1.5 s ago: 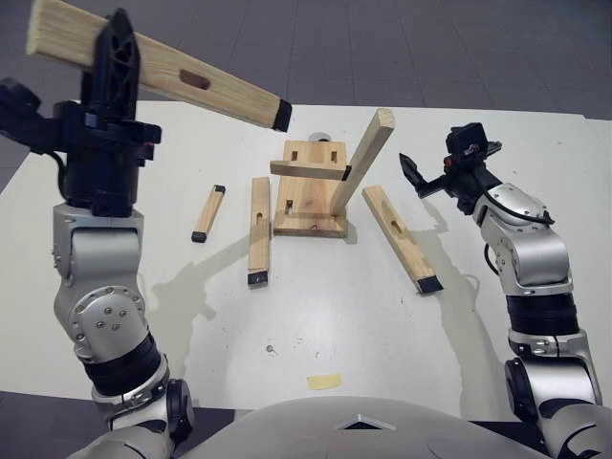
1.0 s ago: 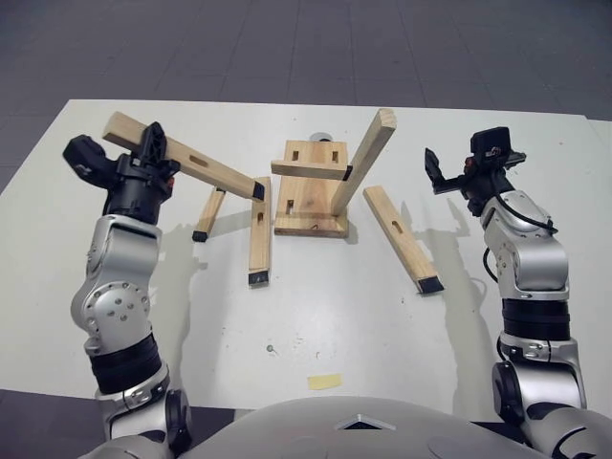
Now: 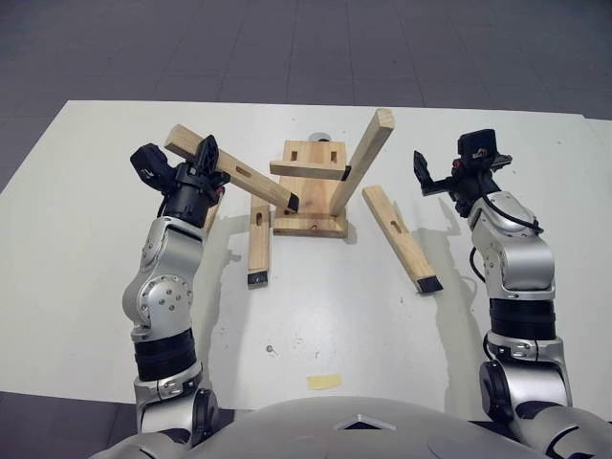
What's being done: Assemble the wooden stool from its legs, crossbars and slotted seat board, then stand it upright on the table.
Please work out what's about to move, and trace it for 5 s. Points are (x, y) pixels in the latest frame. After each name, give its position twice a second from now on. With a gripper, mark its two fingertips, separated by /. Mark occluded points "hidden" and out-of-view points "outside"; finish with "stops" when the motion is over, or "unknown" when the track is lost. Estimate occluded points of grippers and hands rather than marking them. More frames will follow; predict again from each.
slotted wooden leg: (231, 170) (233, 163) (234, 156) (236, 151) (241, 152) (249, 154) (255, 150) (262, 149) (259, 155) (254, 156) (252, 154)
slotted wooden leg: (362, 162) (356, 162) (350, 163) (346, 164) (347, 165) (351, 168) (355, 169) (355, 170) (349, 168) stops
short wooden crossbar: (310, 170) (304, 169) (299, 169) (295, 168) (297, 169) (302, 170) (306, 169) (307, 168) (301, 170) stops
slotted wooden leg: (259, 231) (254, 230) (250, 229) stops
left gripper: (200, 150)/(211, 135) (203, 140)/(219, 126) (206, 130)/(228, 117) (209, 123)/(234, 112) (216, 124)/(241, 113) (226, 124)/(251, 116) (234, 119)/(260, 112) (241, 118)/(267, 114) (237, 124)/(264, 122) (231, 126)/(259, 124) (229, 124)/(256, 121)
right gripper: (415, 151)/(471, 136) (413, 106)/(473, 92) (411, 61)/(476, 49) (389, 60)/(453, 41) (359, 100)/(419, 68) (363, 107)/(422, 70) (369, 113)/(427, 71) (366, 115)/(421, 62) (353, 110)/(404, 47) (332, 83)/(388, 23) (214, 15)/(287, 0)

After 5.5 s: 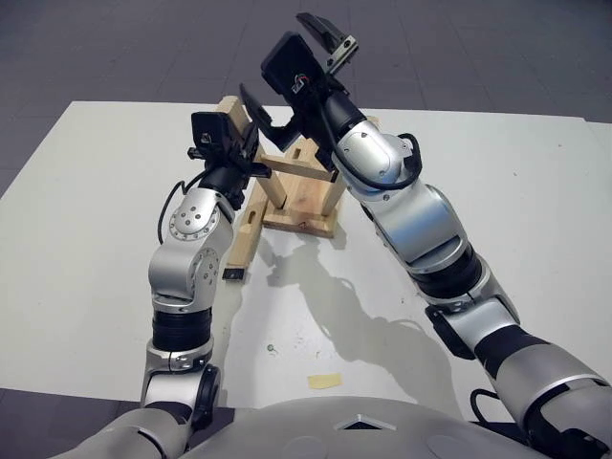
left gripper: (228, 123)/(255, 120) (228, 123)/(255, 120) (229, 124)/(257, 121) (230, 125)/(258, 122) (233, 126)/(262, 123) (229, 152)/(269, 149) outside outside (175, 75)/(259, 79) (197, 55)/(284, 60) (209, 44)/(298, 48)
right gripper: (240, 84)/(296, 15) (254, 147)/(292, 85) (266, 117)/(309, 44) (278, 87)/(326, 4) outside (381, 0)/(483, 0) (379, 0)/(482, 0) (378, 0)/(481, 0) (374, 0)/(473, 0) stops

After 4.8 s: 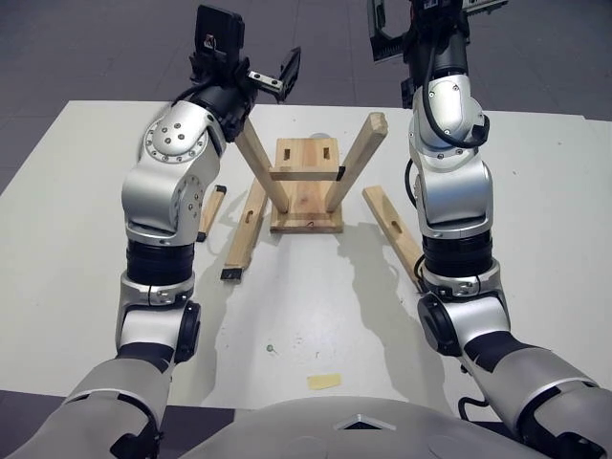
slotted wooden leg: (255, 160) (255, 163) (254, 165) (254, 165) (254, 165) (254, 165) (254, 165) (254, 165) (255, 161) (303, 159) (345, 153)
slotted wooden leg: (357, 162) (354, 156) (349, 149) (349, 149) (349, 149) (349, 149) (349, 149) (349, 149) (313, 111) (334, 106) (363, 100)
short wooden crossbar: (306, 173) (304, 170) (302, 169) (302, 169) (302, 169) (302, 169) (302, 169) (302, 169) (285, 146) (318, 142) (352, 134)
slotted wooden seat board: (307, 186) (302, 186) (296, 185) (296, 185) (296, 185) (296, 185) (296, 185) (296, 185) (256, 178) (275, 181) (300, 177)
slotted wooden leg: (246, 229) (250, 229) (252, 229) (252, 229) (252, 229) (252, 229) (252, 229) (252, 229) (258, 221) stops
short wooden crossbar: (208, 213) (208, 213) (208, 213) (208, 213) (208, 213) (208, 213) (208, 213) (208, 213) (200, 220) stops
left gripper: (209, 44)/(298, 48) outside (185, 44)/(286, 39) (132, 36)/(218, 24) (78, 29)/(151, 9) (48, 33)/(113, 2) (59, 50)/(125, 11) (74, 60)/(139, 24) (71, 62)/(136, 26) (74, 64)/(140, 29) (78, 70)/(144, 36)
right gripper: (370, 0)/(473, 0) (375, 0)/(475, 0) (375, 0)/(475, 0) (338, 3)/(424, 0) (302, 7)/(373, 0) (251, 86)/(303, 54) (226, 162)/(260, 121) (233, 160)/(254, 142) (251, 155)/(266, 144) (305, 155)/(317, 142) (365, 136)/(379, 110)

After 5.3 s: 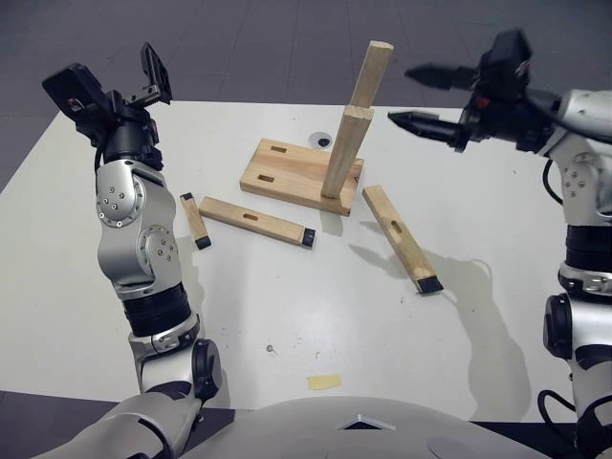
slotted wooden leg: (346, 152) (346, 152) (346, 152) (398, 131) (415, 125) (414, 120) (416, 103) stops
slotted wooden leg: (364, 99) (364, 99) (364, 99) (361, 90) (362, 89) (351, 90) (340, 91) stops
short wooden crossbar: (353, 134) (353, 134) (353, 134) (376, 117) (383, 115) (378, 113) (376, 106) stops
slotted wooden seat board: (302, 177) (302, 177) (302, 177) (321, 178) (336, 180) (337, 183) (353, 186) stops
slotted wooden leg: (402, 239) (402, 239) (402, 239) hidden (417, 237) stops
short wooden crossbar: (196, 221) (196, 221) (196, 221) (196, 221) (196, 221) (196, 221) (196, 221) (196, 221) (196, 221) (194, 221) (179, 219)
left gripper: (81, 76)/(146, 42) (76, 79)/(140, 46) (93, 82)/(158, 50) (93, 82)/(158, 50) (94, 83)/(159, 52) (91, 82)/(156, 51) (88, 84)/(153, 52) (78, 86)/(145, 57) (68, 117)/(132, 98) (173, 225)/(210, 221) (168, 224)/(185, 223)
right gripper: (388, 116)/(405, 74) (225, 164)/(267, 111) (236, 162)/(285, 141) (313, 128)/(364, 110) (289, 161)/(330, 135) (282, 210)/(312, 180) (318, 223)/(348, 188) (311, 221)/(346, 183) (280, 191)/(317, 154) (304, 133)/(348, 96) (311, 107)/(356, 79)

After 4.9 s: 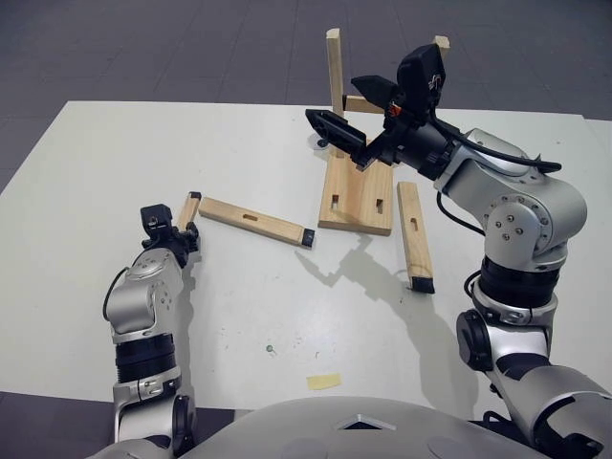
short wooden crossbar: (186, 219) (149, 217) (275, 76) (293, 86) (308, 94) (308, 93) (350, 85) (424, 109) (444, 173) (446, 186) (447, 198)
left gripper: (175, 224)/(191, 223) (140, 226)/(158, 225) (252, 96)/(280, 103) (273, 101)/(298, 112) (289, 106)/(312, 118) (287, 105)/(312, 119) (246, 120)/(287, 135) (141, 142)/(203, 139) (71, 139)/(141, 114) (78, 137)/(148, 112) (84, 134)/(154, 110)
right gripper: (306, 112)/(351, 80) (332, 88)/(377, 73) (323, 42)/(360, 47) (314, 42)/(342, 46) (308, 42)/(327, 46) (313, 43)/(324, 49) (357, 38)/(367, 46) (431, 73)/(441, 80) (452, 146)/(460, 150) (455, 161)/(463, 165) (459, 175)/(467, 180)

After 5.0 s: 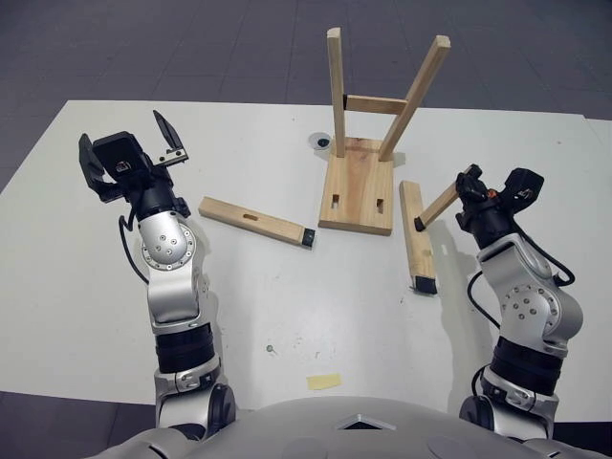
slotted wooden leg: (418, 237) (426, 237) (434, 236) (437, 232) (440, 228) (443, 225) (444, 225) (446, 225) stops
short wooden crossbar: (447, 198) (445, 199) (443, 201) (446, 197) (450, 191) (453, 189) (454, 189) (455, 189) (456, 190) (459, 192) (461, 193)
left gripper: (84, 134)/(154, 110) (85, 124)/(156, 100) (86, 115)/(158, 91) (91, 102)/(166, 79) (98, 88)/(175, 67) (103, 80)/(181, 60) (103, 81)/(181, 61) (100, 84)/(176, 62) (100, 85)/(176, 64) (104, 89)/(179, 69) (108, 92)/(183, 73)
right gripper: (459, 175)/(467, 180) (452, 178)/(461, 180) (444, 181)/(454, 180) (436, 191)/(456, 187) (427, 202)/(459, 196) (422, 192)/(466, 178) (424, 132)/(478, 111) (435, 58)/(497, 45) (448, 43)/(513, 34) (443, 85)/(506, 74) (439, 118)/(500, 106)

